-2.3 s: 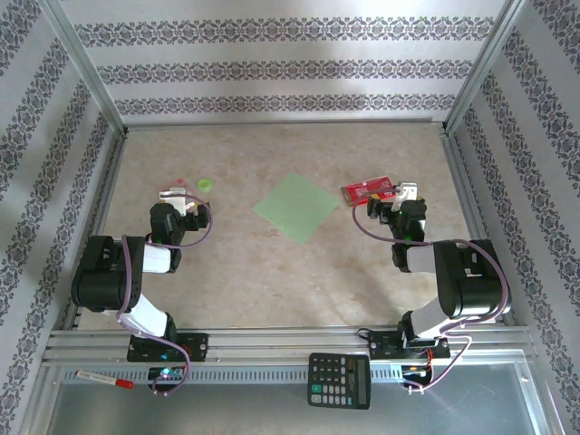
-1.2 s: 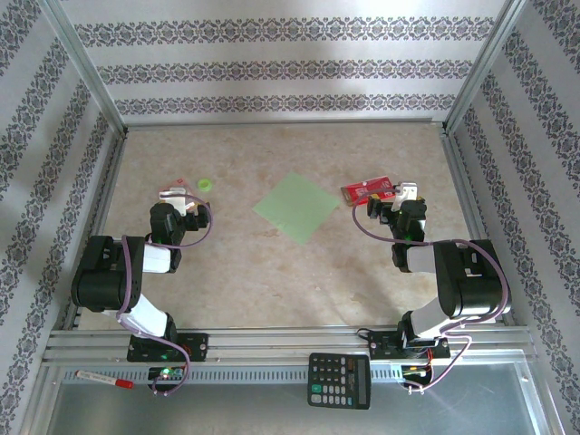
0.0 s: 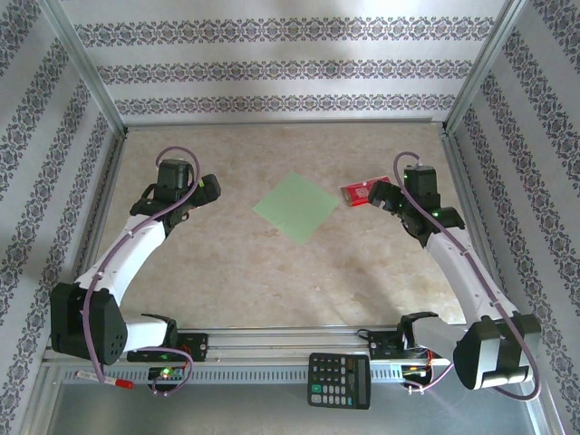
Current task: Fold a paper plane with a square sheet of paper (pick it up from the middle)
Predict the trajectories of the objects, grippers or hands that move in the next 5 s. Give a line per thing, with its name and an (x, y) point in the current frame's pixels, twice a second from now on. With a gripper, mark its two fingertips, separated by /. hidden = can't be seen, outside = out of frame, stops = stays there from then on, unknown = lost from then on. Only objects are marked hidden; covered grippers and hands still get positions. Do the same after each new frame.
green square paper sheet: (296, 208) (296, 208) (296, 208) (296, 208) (288, 216) (275, 231) (264, 242) (264, 241) (264, 241) (265, 242) (270, 244)
robot's left gripper: (180, 196)/(211, 185) (201, 213)/(228, 204) (264, 190)/(292, 195) (283, 191)/(307, 204) (281, 198)/(305, 212) (279, 201)/(302, 216) (249, 231)/(273, 249) (249, 233)/(274, 248) (249, 236)/(276, 249) (250, 237)/(275, 249) (257, 240)/(270, 245)
robot's right gripper: (379, 191)/(409, 204) (372, 204)/(397, 215) (355, 205)/(383, 209) (360, 206)/(389, 211) (359, 211)/(388, 216) (359, 215)/(387, 221) (358, 217)/(386, 223) stops

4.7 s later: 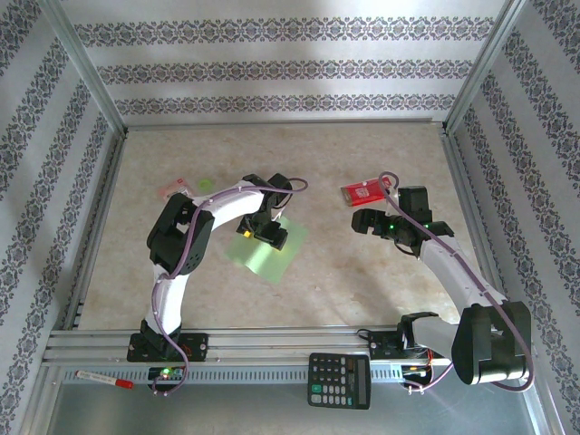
green square paper sheet: (266, 242) (274, 246) (302, 236) (300, 249) (299, 255) (298, 255) (296, 254) (293, 255) (291, 257) stops
robot's left gripper: (251, 238)/(274, 248) (268, 243)/(273, 245) (297, 235)/(300, 235) (294, 252)/(299, 250) (290, 255)/(299, 251) (276, 252)/(294, 249) (282, 254)/(294, 253) (282, 256)/(289, 255) (286, 259)/(289, 258) (285, 261)/(287, 260) (282, 263)/(285, 262)
robot's right gripper: (357, 220)/(385, 226) (356, 220)/(383, 226) (339, 223)/(364, 227) (310, 248)/(321, 250) (308, 257)/(315, 258) (307, 257)/(314, 259) (304, 255)/(310, 257) (299, 245)/(307, 247) (306, 245)/(316, 246) (303, 242)/(314, 243) (299, 238)/(309, 240)

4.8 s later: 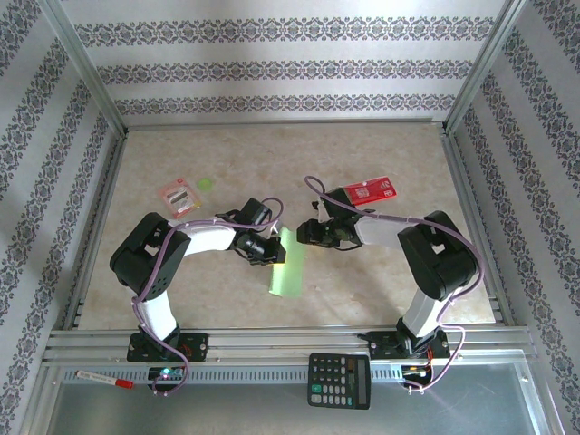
robot's right gripper: (299, 238)/(309, 240) (299, 238)/(308, 240) (300, 237)/(307, 240) (300, 237)/(306, 239) (299, 237)/(306, 239) (298, 236)/(304, 239) (298, 236)/(304, 238) (294, 231)/(301, 234) (305, 228)/(312, 231) (312, 235)/(319, 237) (315, 234)/(322, 237)

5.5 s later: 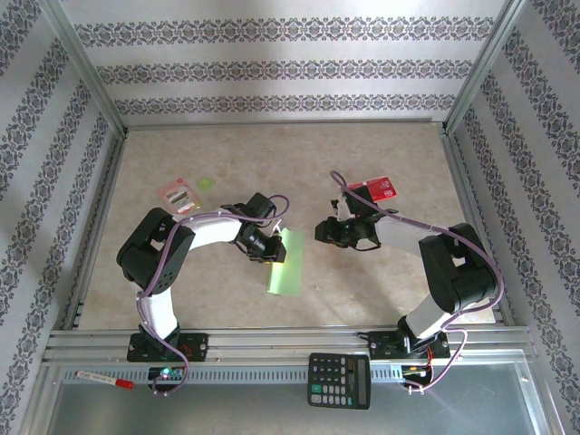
robot's left gripper: (279, 263)/(283, 263) (279, 263)/(282, 263) (279, 263)/(283, 263) (279, 263)/(283, 263) (279, 263)/(282, 263) (279, 263)/(282, 263) (277, 262)/(286, 262) (265, 249)/(277, 248) (279, 254)/(282, 253) (273, 263)/(276, 262) (276, 248)/(279, 247)
robot's right gripper: (316, 237)/(322, 240) (312, 240)/(319, 242) (297, 248)/(301, 250) (294, 254)/(297, 255) (292, 257)/(295, 258) stops

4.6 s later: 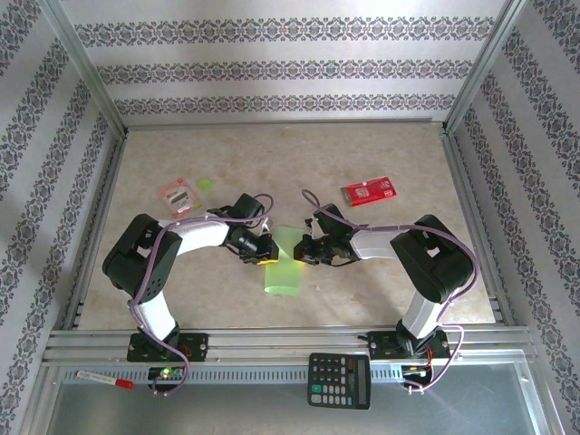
robot's left gripper: (273, 261)/(277, 260) (274, 249)/(277, 248) (275, 238)/(280, 237) (274, 234)/(279, 232) (273, 245)/(277, 244) (274, 250)/(278, 249) (266, 265)/(271, 264) (266, 275)/(271, 274) (268, 284)/(273, 283) (265, 288)/(270, 286) (267, 283)/(272, 281)

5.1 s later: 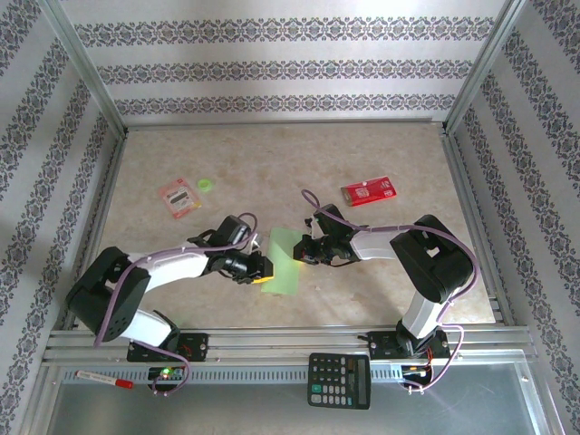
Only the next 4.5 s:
robot's left gripper: (269, 278)/(274, 276) (267, 274)/(271, 273) (274, 254)/(277, 253) (269, 267)/(269, 267) stops
robot's right gripper: (294, 259)/(294, 259) (294, 259)/(294, 259) (294, 259)/(294, 259) (294, 259)/(294, 259) (294, 259)/(294, 259) (297, 257)/(301, 258) (273, 251)/(273, 251) (265, 252)/(265, 252) (267, 247)/(267, 247) (272, 230)/(272, 230)

